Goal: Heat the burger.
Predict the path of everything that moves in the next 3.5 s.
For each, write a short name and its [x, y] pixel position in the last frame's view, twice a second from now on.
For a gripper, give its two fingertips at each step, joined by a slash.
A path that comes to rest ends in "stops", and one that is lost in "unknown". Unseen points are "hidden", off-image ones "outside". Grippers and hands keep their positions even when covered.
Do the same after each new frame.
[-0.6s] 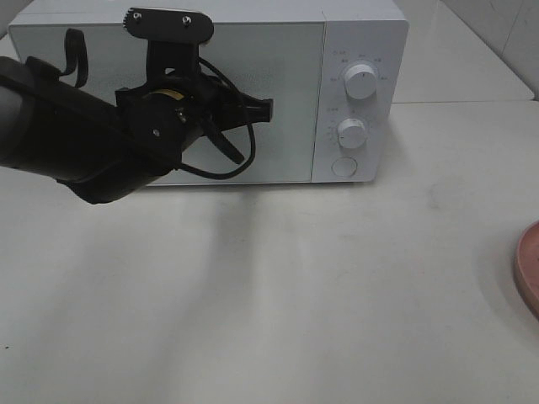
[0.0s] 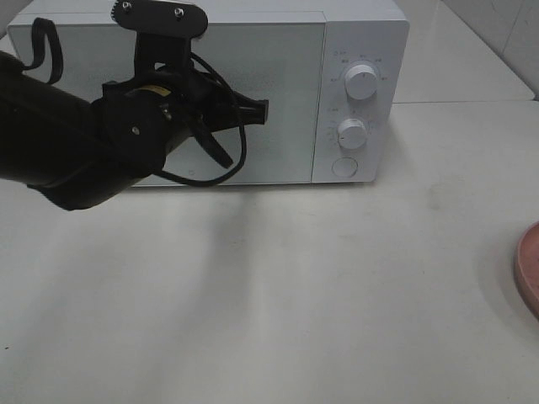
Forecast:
black robot gripper: [264, 118]/[263, 106] [279, 214]/[283, 200] [263, 291]/[273, 275] [91, 261]/[105, 242] outside outside outside outside

